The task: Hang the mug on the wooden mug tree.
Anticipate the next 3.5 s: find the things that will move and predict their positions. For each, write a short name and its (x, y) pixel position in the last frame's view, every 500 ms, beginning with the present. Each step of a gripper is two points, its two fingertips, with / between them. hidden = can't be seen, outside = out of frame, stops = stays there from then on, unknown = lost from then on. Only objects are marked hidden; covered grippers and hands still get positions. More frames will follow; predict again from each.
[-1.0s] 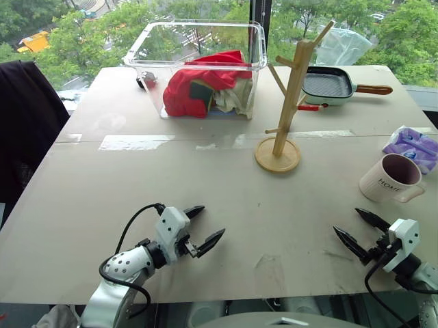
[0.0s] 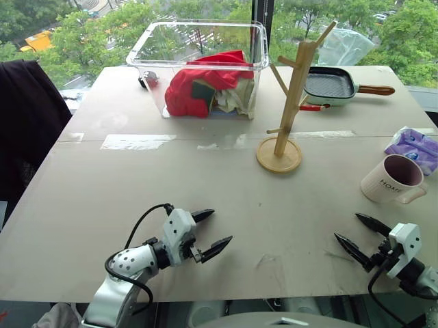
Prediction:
pale pink HOME mug: (391, 178) (391, 178) (391, 178) (391, 178) (392, 187) (357, 179) (344, 156) (332, 134)
left gripper: (215, 210)/(233, 236) (232, 198)/(246, 228) (264, 193)/(273, 232) (272, 180)/(284, 218) (274, 176)/(287, 216) (243, 163)/(264, 191) (236, 159)/(260, 185) (229, 154)/(257, 179)
right gripper: (334, 233)/(355, 213) (371, 222)/(403, 216) (397, 202)/(433, 206) (396, 195)/(430, 200) (402, 195)/(409, 192) (372, 178)/(376, 171) (359, 147)/(362, 140) (345, 115)/(347, 109)

